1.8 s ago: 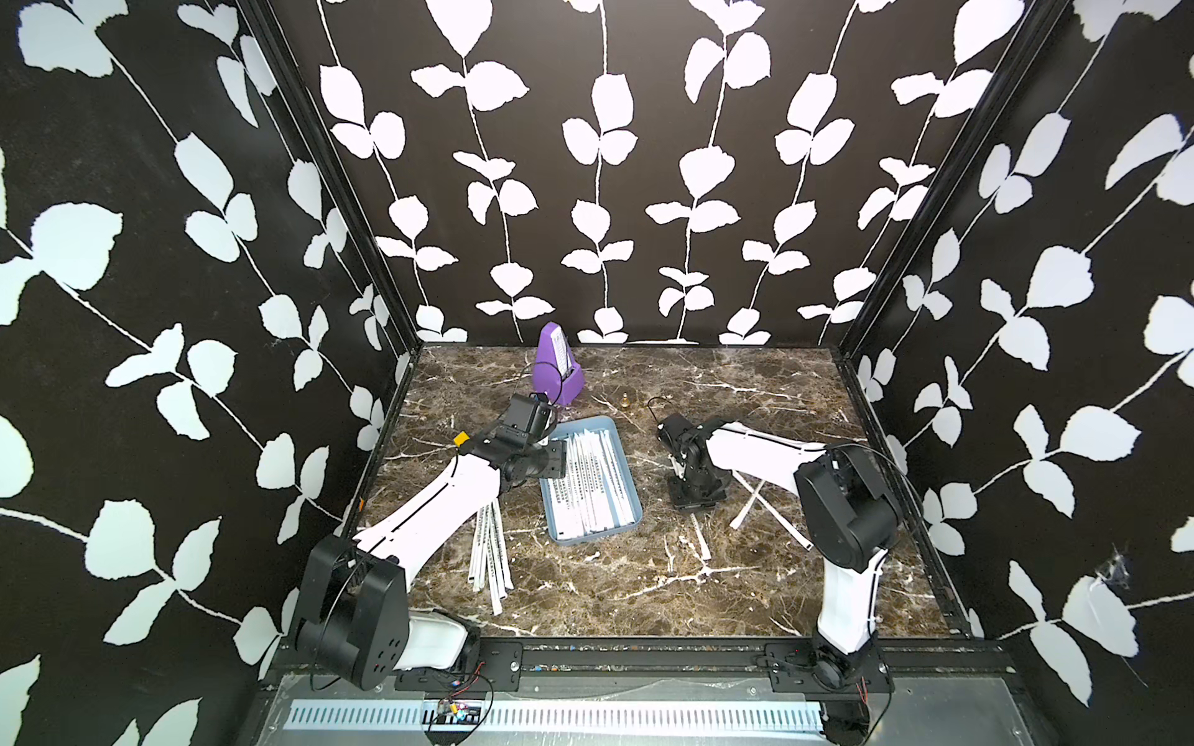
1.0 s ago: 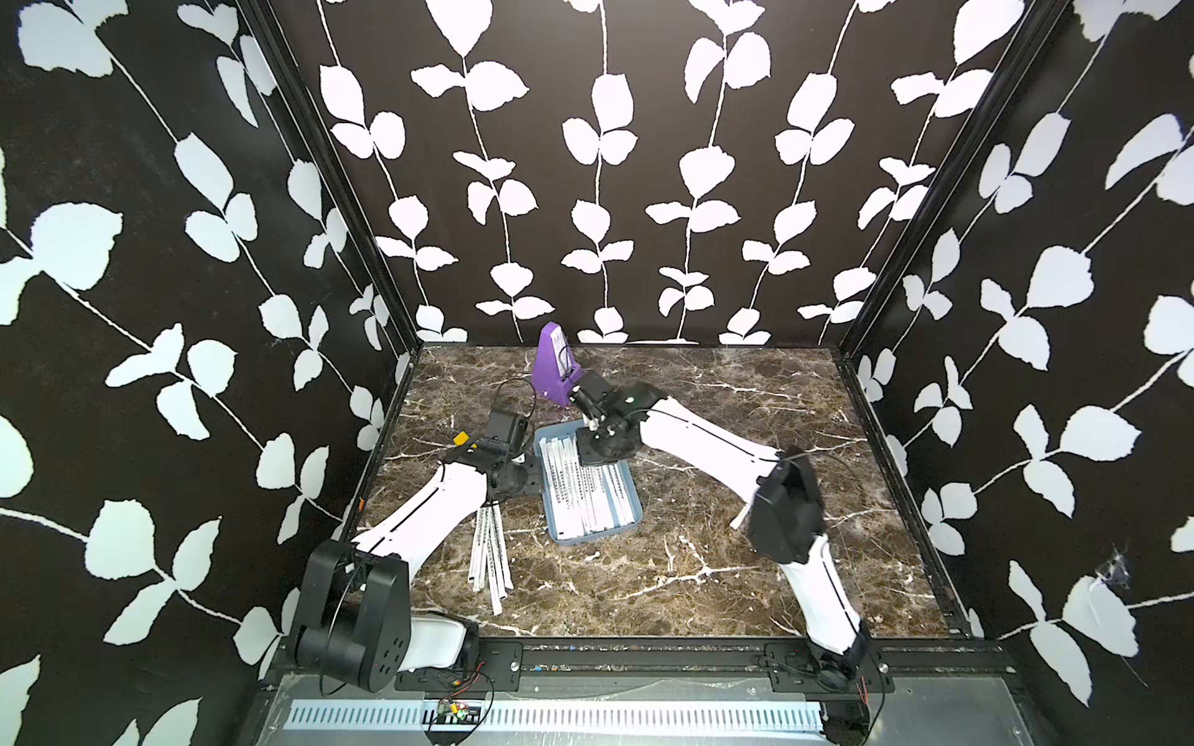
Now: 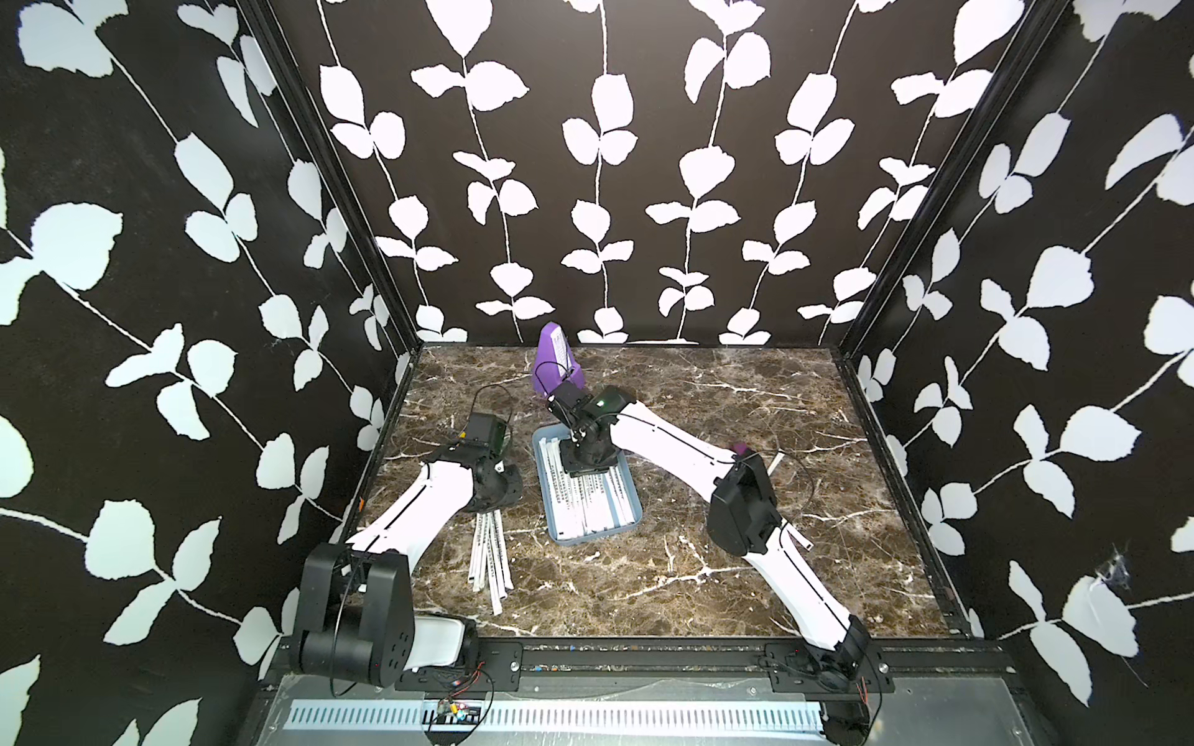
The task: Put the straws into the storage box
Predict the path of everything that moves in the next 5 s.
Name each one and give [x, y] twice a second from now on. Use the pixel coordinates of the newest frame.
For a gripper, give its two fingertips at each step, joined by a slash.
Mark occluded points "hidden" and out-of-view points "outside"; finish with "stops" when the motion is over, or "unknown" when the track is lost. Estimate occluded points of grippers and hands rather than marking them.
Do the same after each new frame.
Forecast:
white wrapped straw: [757, 490] [757, 490] [757, 490] [757, 490] [757, 490] [757, 490] [757, 490] [757, 490] [759, 491] [753, 495] [648, 484]
white wrapped straw: [502, 539] [502, 539] [505, 538] [531, 497] [565, 477] stops
robot's left gripper: [504, 501]/[514, 498] [498, 519]/[508, 516] [498, 527]/[505, 525] [513, 479]/[514, 479] [559, 468]/[560, 468] [565, 472]/[568, 471] [558, 460]/[572, 455] [510, 442]/[546, 439] [512, 454]/[546, 448] [514, 455]/[547, 449] [512, 466]/[540, 460]
robot's right gripper: [574, 473]/[587, 472] [582, 460]/[595, 459] [582, 460]/[594, 459] [591, 460]/[602, 459] [610, 455]/[620, 454] [613, 456]/[624, 455] [664, 452]/[675, 452] [751, 487]/[765, 492] [759, 484]/[771, 488] [765, 485]/[767, 485] [666, 449]/[666, 449]

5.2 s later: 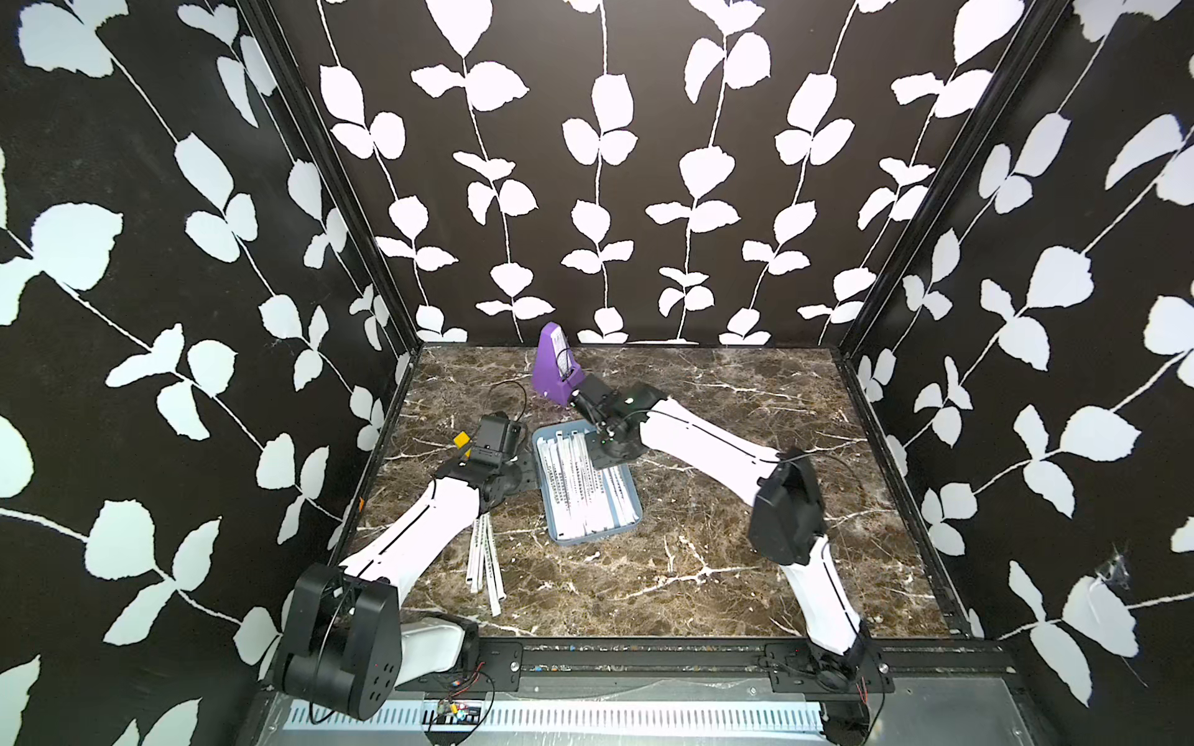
white wrapped straw: [772, 507] [772, 507] [772, 507] [772, 507] [772, 507] [747, 503] [706, 497] [664, 490] [603, 478] stops
robot's left gripper: [508, 477]/[536, 470] [509, 479]/[537, 472] [511, 478]/[538, 471] [509, 467]/[540, 463] [569, 472]/[599, 475] [572, 475]/[603, 476] [570, 472]/[601, 474] [521, 472]/[552, 468] [493, 475]/[523, 467] [490, 493]/[513, 487] [476, 514]/[495, 509]
robot's right gripper: [611, 455]/[611, 455] [601, 463]/[601, 463] [598, 467]/[605, 465] [652, 450]/[667, 448] [760, 503]/[785, 505] [760, 510]/[781, 512] [731, 520]/[734, 519] [662, 487]/[662, 487] [587, 475]/[587, 475] [590, 479]/[593, 479] [581, 457]/[594, 456]

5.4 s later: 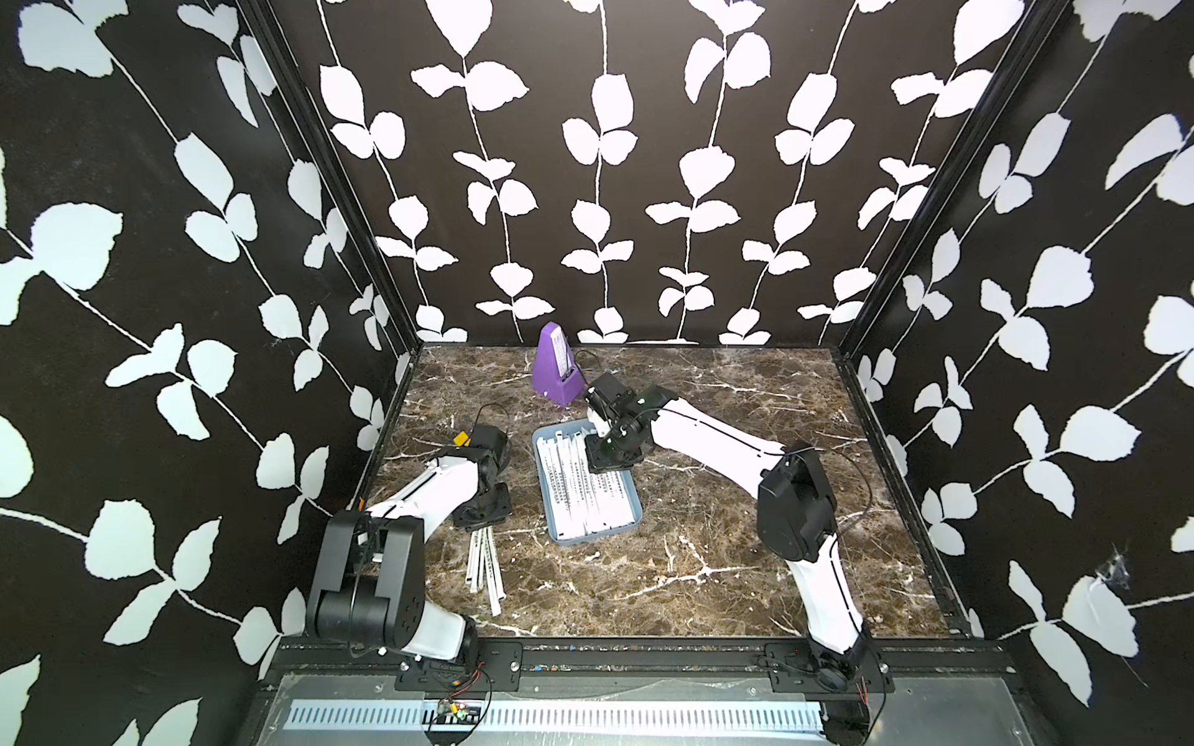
white wrapped straw: [494, 546] [493, 540] [495, 518] [535, 488] [555, 480] stops
white wrapped straw: [485, 539] [492, 540] [496, 541] [496, 541] [496, 541] [496, 541] [496, 541] [497, 541] [499, 541] [503, 537] [543, 479]
robot's left gripper: [480, 526]/[493, 522] [484, 526]/[490, 524] [489, 518]/[490, 518] [538, 460]/[538, 460] [556, 475]/[557, 475] [544, 474]/[555, 472] [475, 519]/[490, 515] [487, 527]/[497, 524] [491, 531]/[497, 529] [496, 522]/[496, 522] [541, 456]/[542, 456]

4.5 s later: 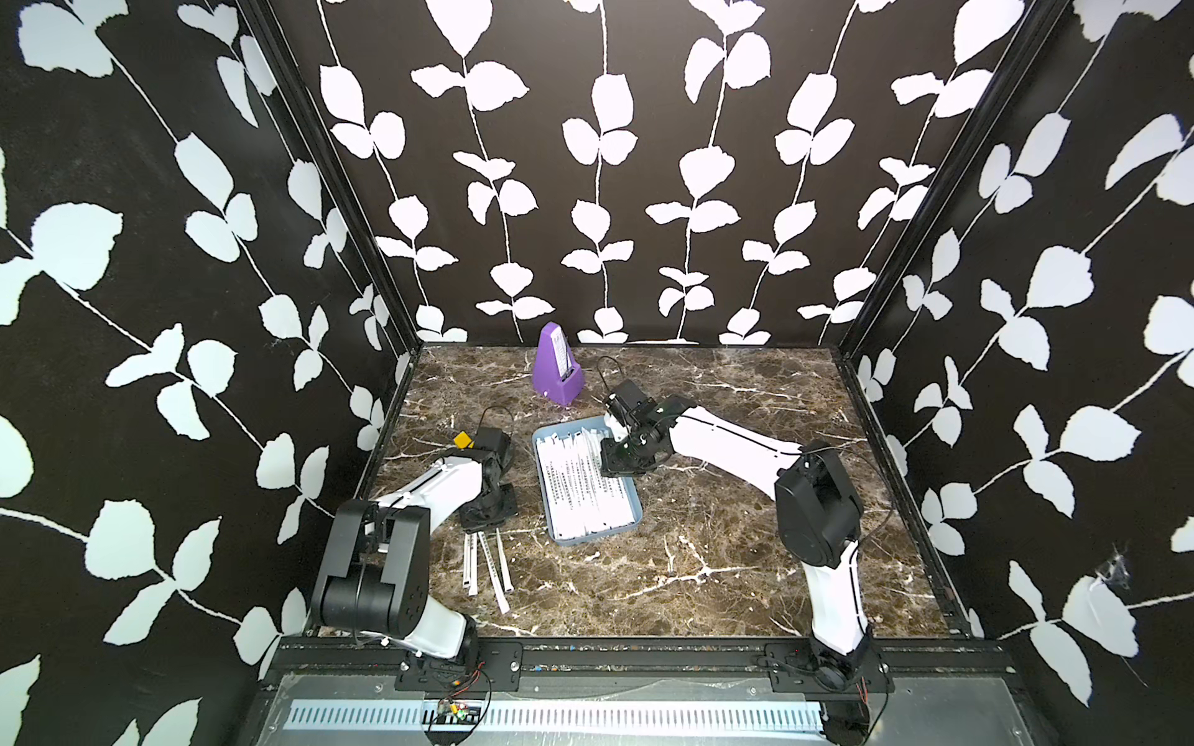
white wrapped straw: [500, 541] [541, 479] [569, 481] stops
white wrapped straw: [491, 561] [491, 561] [491, 561] [491, 561] [491, 561] [492, 561] [517, 548] [533, 513] [537, 473] [550, 454] [573, 428]
white wrapped straw: [474, 545] [474, 545] [474, 545] [474, 545] [474, 545] [474, 545] [487, 541] [498, 521] [501, 493] stops
robot's left gripper: [496, 524]/[496, 524] [537, 457]/[537, 457] [562, 473]/[563, 473] [547, 468]/[556, 466] [483, 532]/[496, 528] [482, 553]/[498, 547] [512, 542]/[515, 541] [531, 506]/[531, 505] [535, 477]/[536, 477] [557, 457]/[557, 457] [581, 423]/[581, 422]

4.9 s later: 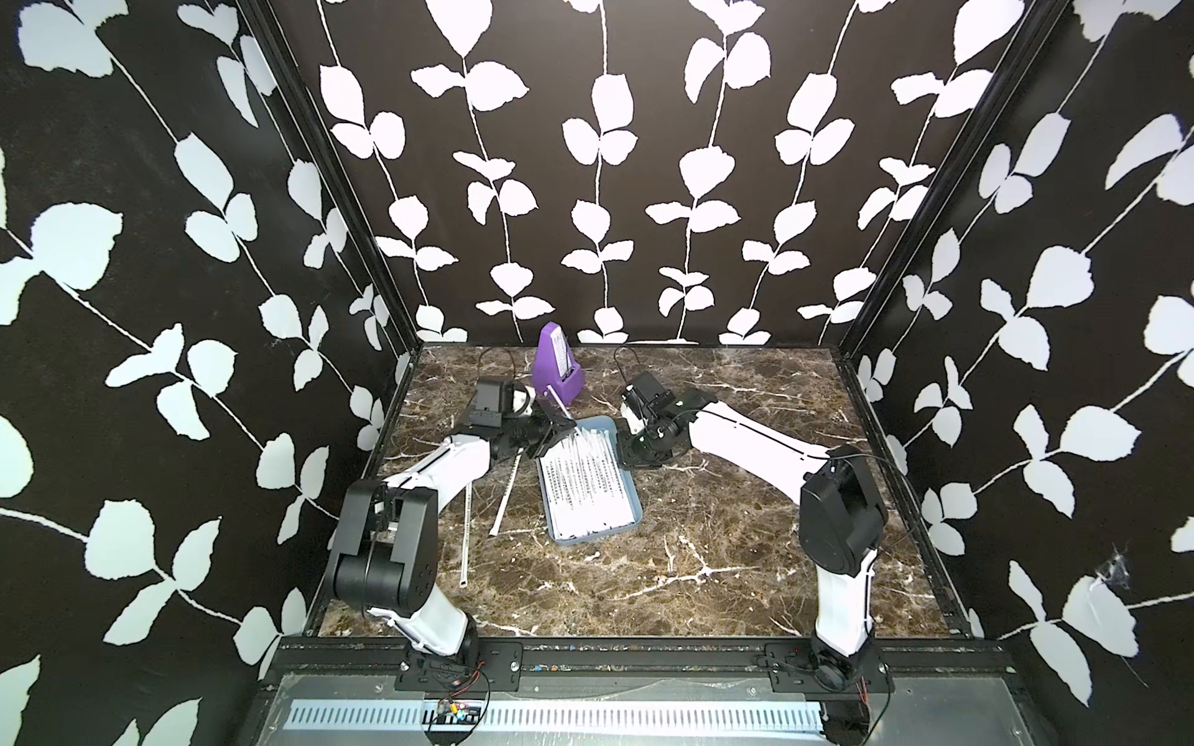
white wrapped straw: [571, 421] [588, 468] [592, 476] stops
white wrapped straw: [507, 492] [507, 492] [507, 492] [507, 492] [507, 492] [509, 491] [506, 483] [565, 477] [605, 479] stops
robot's left gripper: [576, 426]/[576, 426] [594, 453]/[594, 453] [593, 473]/[594, 473] [577, 459]/[591, 456] [509, 482]/[523, 483] [504, 491]/[514, 491] [508, 490]/[509, 490] [582, 464]/[582, 464] [615, 474]/[615, 474] [613, 469]/[622, 466] [496, 464]/[517, 456]
robot's right gripper: [618, 465]/[629, 465] [654, 447]/[665, 448] [649, 452]/[659, 454] [645, 455]/[655, 456] [619, 478]/[629, 478] [618, 478]/[628, 478] [621, 475]/[632, 475] [640, 455]/[650, 456] [646, 464]/[656, 465] [643, 460]/[653, 462] [636, 467]/[646, 467]

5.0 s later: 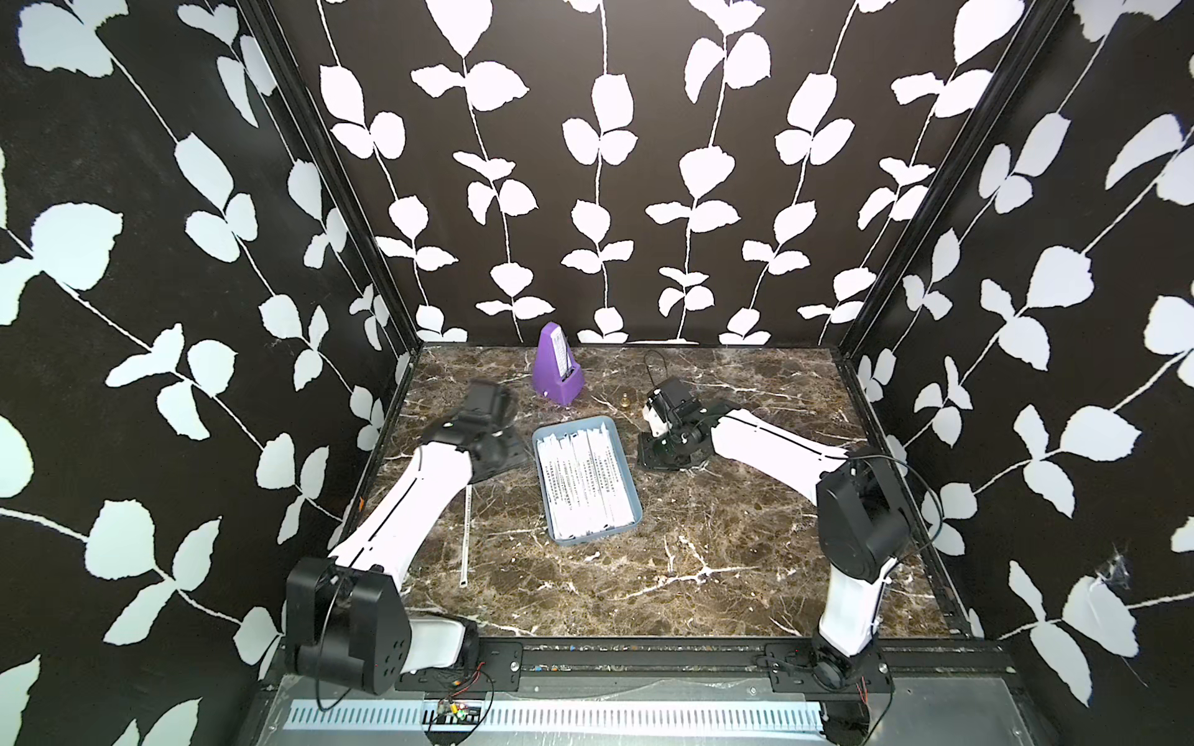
white wrapped straw: [466, 535] [466, 535] [480, 522] [494, 508] [507, 494] [563, 484] [586, 479] stops
robot's left gripper: [497, 464]/[517, 456] [460, 513]/[479, 507] [458, 520]/[472, 515] [463, 520]/[464, 520] [503, 471]/[504, 471] [584, 472]/[585, 472] [581, 463]/[595, 459] [530, 436]/[572, 447] [457, 449]/[498, 451] stops
robot's right gripper: [636, 467]/[646, 467] [631, 470]/[641, 470] [631, 470]/[641, 470] [631, 472]/[641, 472] [636, 467]/[646, 467] [651, 458]/[661, 459] [653, 458]/[663, 458] [702, 436]/[745, 430] [781, 435]/[828, 437] [770, 446]/[814, 447] [770, 442]/[813, 442]

